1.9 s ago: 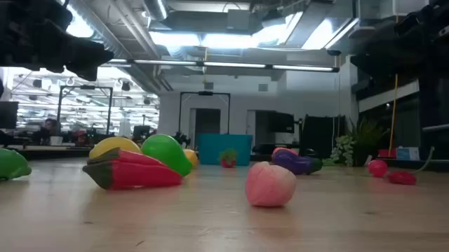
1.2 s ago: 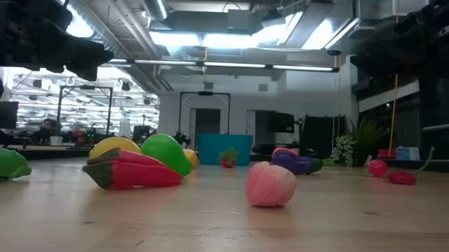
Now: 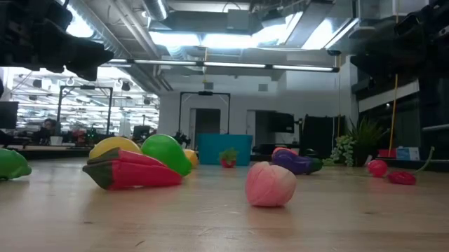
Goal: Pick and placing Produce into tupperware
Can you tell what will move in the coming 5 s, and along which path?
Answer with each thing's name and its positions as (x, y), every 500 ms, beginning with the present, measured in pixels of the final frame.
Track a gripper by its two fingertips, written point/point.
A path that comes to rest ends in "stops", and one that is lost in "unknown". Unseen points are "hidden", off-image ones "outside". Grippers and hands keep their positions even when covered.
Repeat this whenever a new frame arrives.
robot's left gripper: (113, 57)/(104, 51) (113, 56)/(104, 50) (113, 56)/(104, 50) (113, 56)/(104, 50) (113, 57)/(104, 51) (118, 60)/(111, 53) (129, 64)/(125, 57) (145, 62)/(141, 57) (146, 70)/(142, 65) (144, 73)/(141, 68) (144, 73)/(141, 68)
robot's right gripper: (366, 54)/(352, 65) (366, 54)/(352, 65) (366, 54)/(352, 65) (366, 54)/(352, 65) (366, 53)/(352, 65) (369, 62)/(354, 73) (358, 67)/(347, 74) (344, 61)/(337, 68) (328, 49)/(321, 58) (336, 75)/(326, 88) (361, 107)/(353, 117)

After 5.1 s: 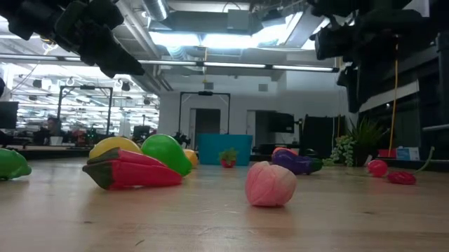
small round red fruit: (377, 168) (377, 168) (377, 168) (377, 168) (377, 168) (377, 168) (377, 168) (377, 168) (376, 165) (372, 159) (368, 152)
robot's right gripper: (363, 110)/(355, 120) (372, 123)/(365, 130) (383, 143)/(375, 148) (378, 153)/(370, 156) (375, 153)/(367, 156) (386, 168)/(378, 169) (376, 167)/(369, 168) (383, 183)/(375, 182) (380, 186)/(375, 184) (379, 185)/(376, 185) (370, 165)/(367, 166)

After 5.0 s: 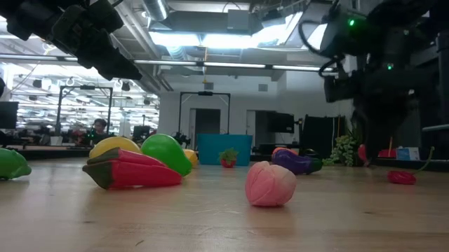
small round red fruit: (368, 152) (344, 97) (332, 56) (344, 50) (347, 52) (342, 60) (334, 69) (311, 85) (265, 92) (240, 107) (236, 126)
robot's left gripper: (141, 78)/(138, 74) (141, 78)/(138, 74) (141, 78)/(138, 74) (141, 78)/(138, 74) (141, 78)/(138, 74) (142, 77)/(138, 73) (145, 76)/(142, 72) (137, 68)/(133, 64) (130, 63)/(125, 58) (128, 66)/(123, 62) (128, 67)/(123, 62)
robot's right gripper: (370, 165)/(367, 166) (339, 110)/(337, 113) (326, 64)/(324, 68) (338, 56)/(333, 62) (349, 55)/(341, 61) (336, 65)/(332, 70) (334, 74)/(330, 78) (304, 91)/(304, 94) (259, 98)/(259, 100) (236, 114)/(236, 116) (230, 131)/(231, 132)

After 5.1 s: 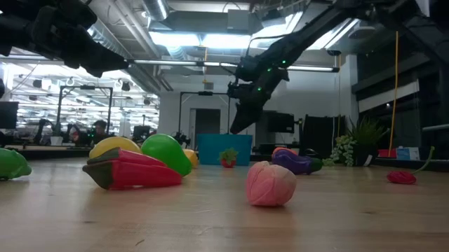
robot's left gripper: (128, 67)/(124, 62) (128, 68)/(124, 63) (128, 68)/(124, 64) (128, 69)/(124, 65) (128, 69)/(124, 65) (128, 69)/(124, 65) (128, 70)/(124, 66) (128, 70)/(124, 66) (128, 70)/(124, 66) (128, 70)/(124, 66) (130, 79)/(130, 75)
robot's right gripper: (232, 135)/(234, 137) (233, 145)/(235, 146) (235, 146)/(236, 147) (232, 152)/(234, 153) (232, 152)/(234, 153) (223, 125)/(225, 127) (224, 115)/(226, 118) (219, 72)/(220, 77) (221, 71)/(223, 76) (275, 56)/(274, 60) (302, 69)/(300, 72)

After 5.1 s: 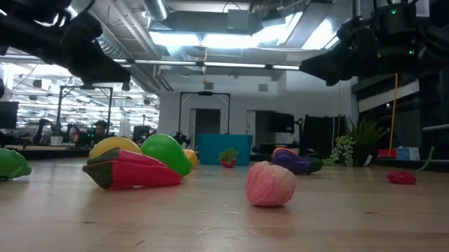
robot's left gripper: (130, 82)/(130, 78) (136, 83)/(132, 81) (136, 83)/(132, 81) (139, 83)/(143, 77) (138, 93)/(146, 85) (138, 108)/(152, 100) (125, 122)/(146, 118) (128, 127)/(148, 121) (130, 126)/(151, 121) (126, 133)/(149, 130) (125, 148)/(149, 147)
robot's right gripper: (303, 68)/(300, 72) (302, 68)/(300, 71) (302, 68)/(300, 71) (302, 67)/(300, 72) (303, 68)/(300, 73) (303, 70)/(300, 75) (303, 70)/(300, 75) (303, 70)/(300, 75) (304, 77)/(301, 81) (304, 80)/(302, 83) (304, 82)/(302, 85)

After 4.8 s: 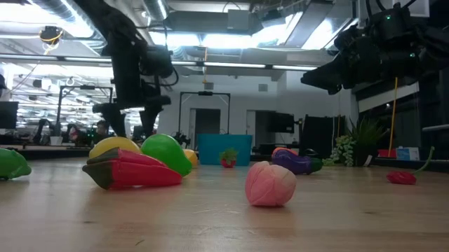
red toy strawberry: hidden hidden hidden hidden hidden hidden hidden hidden hidden (155, 109) (154, 82)
robot's left gripper: (125, 143)/(148, 142) (126, 152)/(150, 151) (121, 161)/(145, 162) (123, 162)/(146, 162) (124, 161)/(146, 162) (132, 161)/(146, 161) (131, 162)/(147, 161) (131, 162)/(143, 162) (138, 155)/(148, 154) (158, 115)/(167, 111) (160, 75)/(168, 70)
robot's right gripper: (304, 81)/(302, 85) (304, 82)/(302, 85) (305, 83)/(302, 86) (305, 84)/(302, 87) (305, 84)/(302, 87) (305, 85)/(303, 88) (306, 87)/(303, 90) (306, 88)/(303, 91) (306, 89)/(303, 91) (307, 90)/(304, 93) (308, 95)/(305, 98)

